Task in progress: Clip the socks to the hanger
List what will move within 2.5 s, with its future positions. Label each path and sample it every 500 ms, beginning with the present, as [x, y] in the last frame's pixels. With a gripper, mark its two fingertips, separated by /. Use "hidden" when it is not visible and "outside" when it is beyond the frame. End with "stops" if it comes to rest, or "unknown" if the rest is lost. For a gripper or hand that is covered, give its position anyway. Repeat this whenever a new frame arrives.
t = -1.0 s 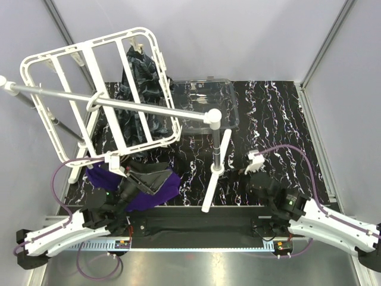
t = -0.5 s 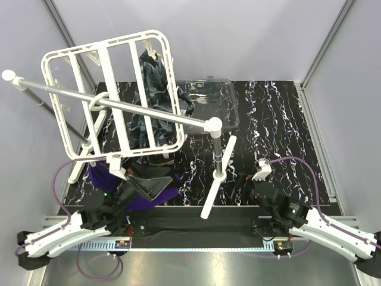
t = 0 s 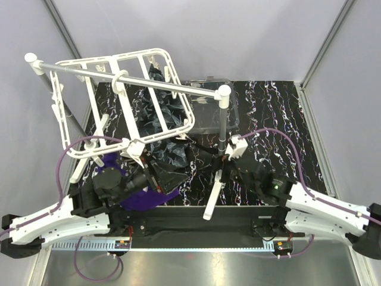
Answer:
metal rack with white feet: [136, 114] [139, 106] [135, 103] stops
purple cloth: [137, 186] [143, 186] [138, 183] [133, 179] [131, 177] [130, 176]
black sock with striped cuff: [195, 148] [182, 147] [189, 136] [177, 140] [183, 144] [171, 148]
robot's left gripper: [175, 167]/[187, 175] [171, 157]/[176, 176] [194, 170]/[194, 193] [200, 187]/[208, 204] [183, 194]/[192, 206] [178, 190]/[184, 198]
robot's right gripper: [201, 170]/[217, 165] [203, 153]/[220, 151] [199, 144]/[216, 141] [225, 164]/[240, 161] [225, 179]/[237, 179] [227, 175]/[238, 176]

